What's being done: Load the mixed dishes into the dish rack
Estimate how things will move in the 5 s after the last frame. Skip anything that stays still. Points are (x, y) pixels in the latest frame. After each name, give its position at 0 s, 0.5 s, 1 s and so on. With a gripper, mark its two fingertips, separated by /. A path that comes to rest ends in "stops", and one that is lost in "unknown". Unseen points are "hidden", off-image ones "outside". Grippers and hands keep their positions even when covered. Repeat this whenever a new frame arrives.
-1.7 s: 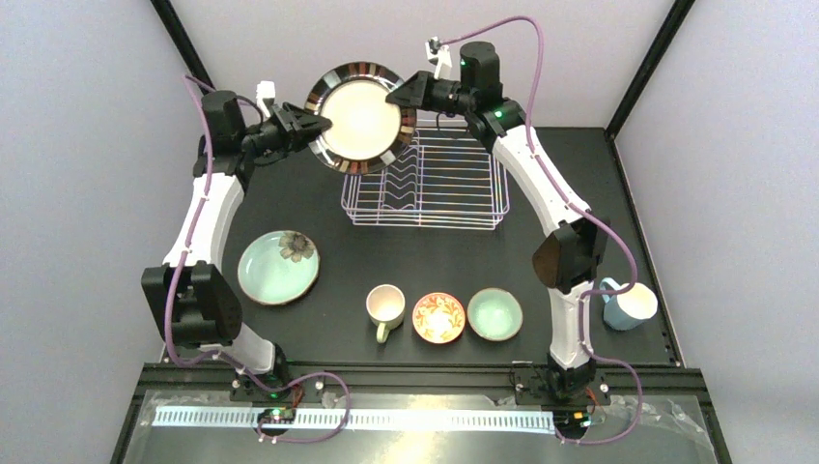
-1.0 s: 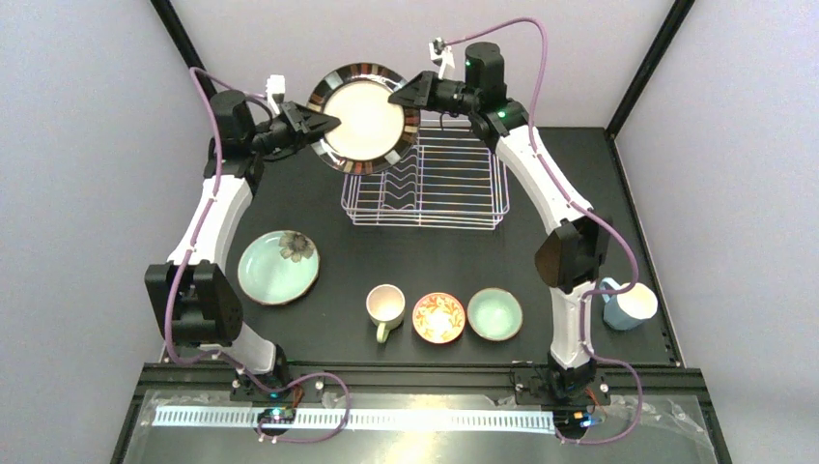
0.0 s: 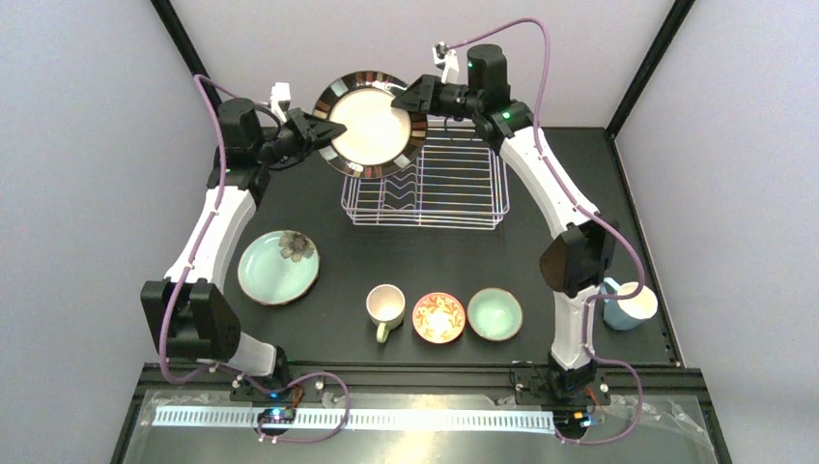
cream plate with dark striped rim: (370, 124) (361, 128) (352, 131) (346, 136) (344, 137) (345, 139) (346, 141) (347, 142) (347, 145) stops
left gripper: (347, 128)/(340, 133) (338, 132)/(332, 138) (330, 136)/(324, 142) (325, 140)/(320, 146) (324, 142)/(319, 147) (325, 144)/(320, 150) (325, 145)/(320, 151) (326, 146)/(321, 152) (326, 147)/(321, 154) stops
right gripper: (390, 103)/(398, 110) (412, 109)/(419, 116) (433, 116)/(441, 122) (444, 163)/(450, 169) (466, 192)/(475, 195) (483, 173)/(493, 177) (489, 176)/(501, 179) (494, 186)/(505, 188) stops

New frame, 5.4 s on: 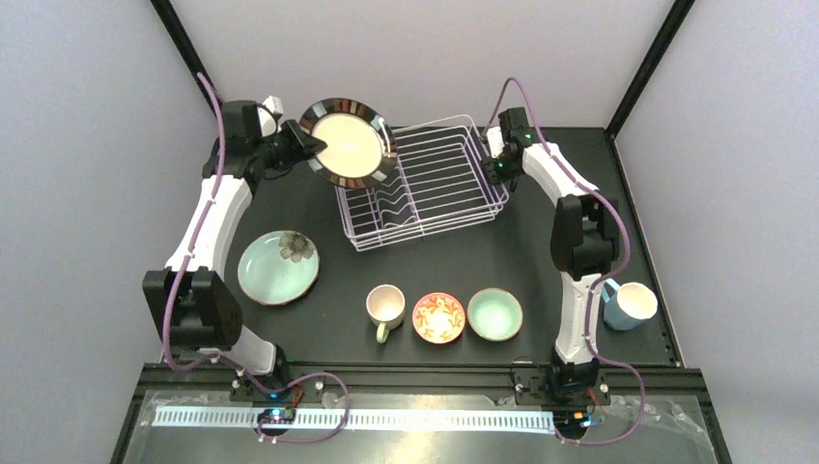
cream plate with dark striped rim: (348, 144) (368, 133) (374, 138) (375, 142) (376, 144) (375, 142) (394, 140) (402, 138) (404, 137) (409, 141) (414, 148)
white wire dish rack: (417, 183) (402, 198) stops
left gripper: (328, 145)/(322, 151) (348, 131)/(342, 136) (354, 135)/(348, 139) (356, 138)/(349, 141) (358, 138)/(351, 142) (359, 134)/(352, 138) (384, 132)/(376, 135) (394, 133)/(387, 133) (399, 134)/(392, 130) (404, 139)/(398, 134) (410, 147)/(403, 141)
right gripper: (490, 182)/(496, 179) (482, 181)/(489, 177) (478, 179)/(485, 175) (474, 175)/(481, 170) (468, 169)/(477, 164) (469, 157)/(476, 149) (471, 148)/(476, 138) (470, 149)/(476, 139) (470, 153)/(475, 142) (469, 158)/(473, 147) (467, 163)/(471, 152)

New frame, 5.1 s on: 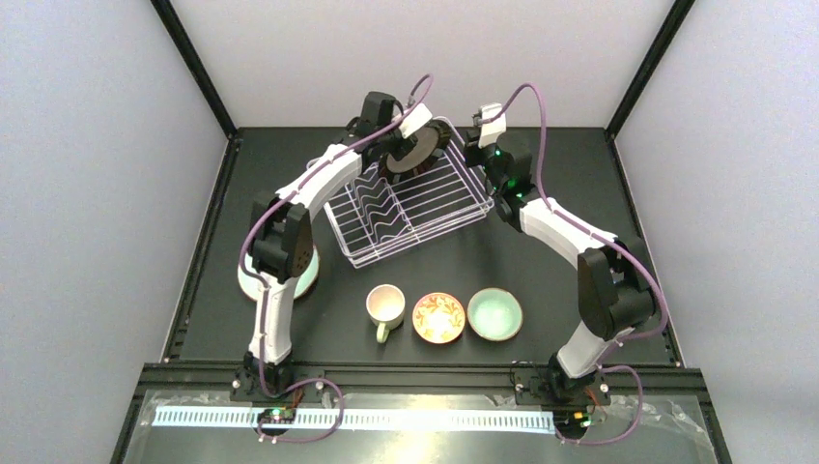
cream plate with dark striped rim: (415, 150) (415, 147) (415, 144) (404, 132) (402, 130) (404, 131) (406, 137) (408, 140) (407, 139) stops
left gripper: (411, 149)/(404, 142) (412, 145)/(405, 138) (411, 141)/(404, 135) (401, 132)/(394, 126) (397, 129)/(391, 123) (398, 130)/(391, 124) (400, 135)/(394, 128) (403, 139)/(393, 129) (391, 127)/(381, 118) (376, 112)/(366, 103) (361, 97)/(351, 89)
right gripper: (467, 164)/(471, 153) (461, 159)/(465, 148) (457, 154)/(461, 142) (453, 151)/(457, 140) (450, 152)/(453, 141) (449, 153)/(452, 141) (449, 153)/(452, 141) (448, 157)/(451, 145) (442, 148)/(443, 137) (435, 137)/(434, 125) (428, 125)/(424, 113)

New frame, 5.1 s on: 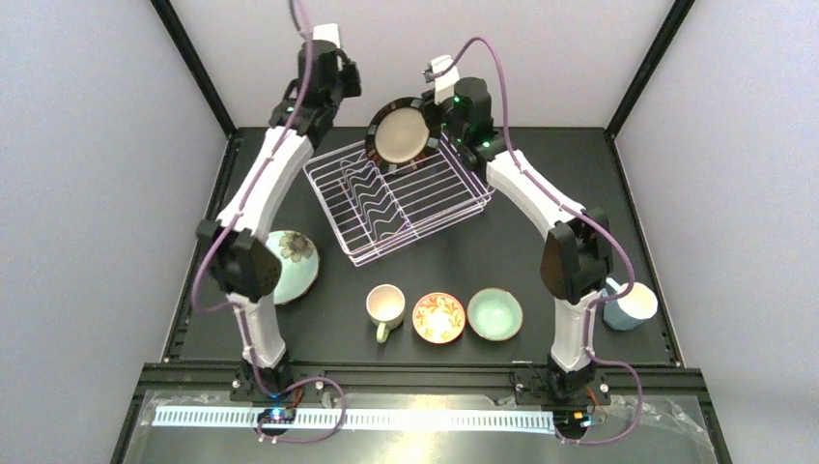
left gripper: (358, 94)/(348, 86) (306, 167)/(292, 164) (278, 231)/(268, 241) (278, 255)/(266, 268) (283, 263)/(270, 276) (284, 260)/(271, 274) (283, 255)/(271, 269) (283, 247)/(273, 262) (294, 241)/(285, 256) (293, 235)/(284, 249) (277, 230)/(269, 246)
right gripper: (426, 123)/(422, 110) (345, 174)/(334, 160) (308, 240)/(295, 227) (307, 263)/(293, 249) (314, 263)/(299, 249) (314, 261)/(298, 246) (314, 260)/(298, 245) (308, 235)/(292, 220) (376, 188)/(363, 177) (427, 168)/(416, 157) (448, 142)/(440, 129)

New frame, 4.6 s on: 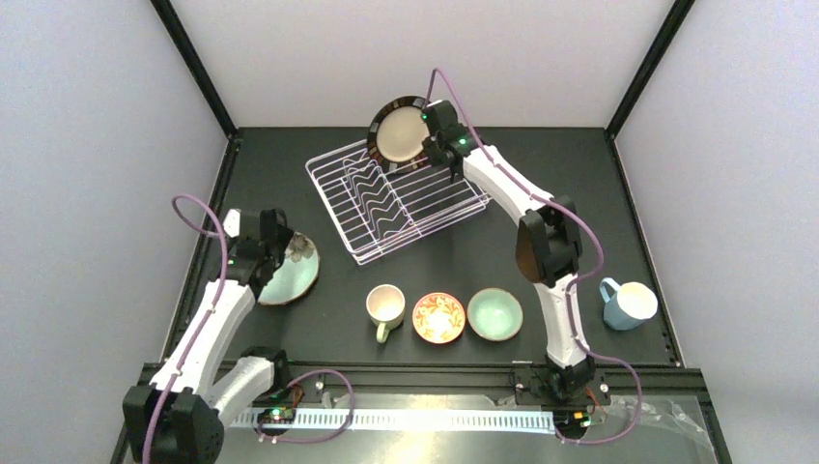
cream plate with dark striped rim: (404, 133) (404, 133) (404, 133) (404, 133) (404, 133) (404, 133) (407, 133) (423, 133) (440, 133) stops
white wire dish rack: (401, 190) (401, 190) (401, 190) (401, 190) (401, 190) (401, 190) (403, 189) (414, 186) (429, 184) stops
left gripper: (292, 233)/(283, 247) (275, 231)/(266, 247) (258, 238)/(251, 256) (243, 252)/(237, 270) (240, 266)/(234, 281) (248, 275)/(242, 284) stops
right gripper: (435, 165)/(425, 154) (452, 142)/(444, 128) (461, 142)/(455, 128) (458, 144)/(451, 130) (460, 147)/(454, 134) (460, 155)/(453, 144) (460, 158)/(456, 151) (477, 165)/(474, 159) (494, 168)/(492, 161) (499, 153)/(496, 143) (475, 135)/(472, 122)

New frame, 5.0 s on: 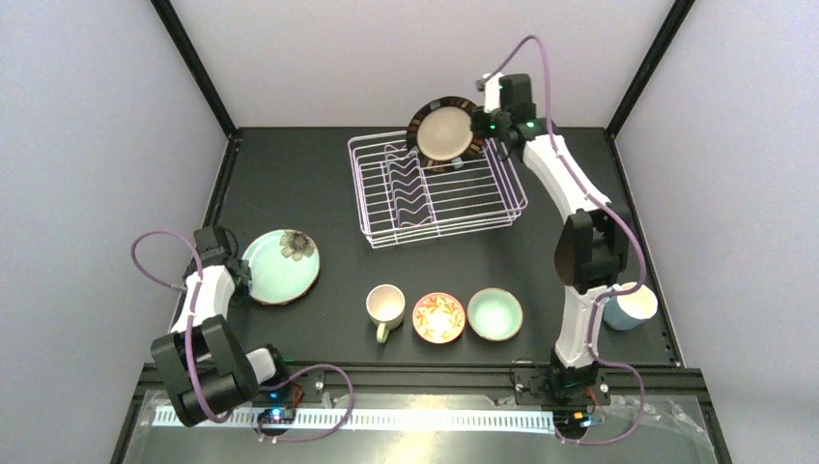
right gripper: (475, 135)/(472, 122) (384, 190)/(373, 177) (337, 240)/(322, 227) (327, 267)/(314, 254) (316, 266)/(305, 252) (316, 258)/(307, 245) (318, 248)/(311, 236) (315, 258)/(309, 246) (312, 260)/(308, 249) stops

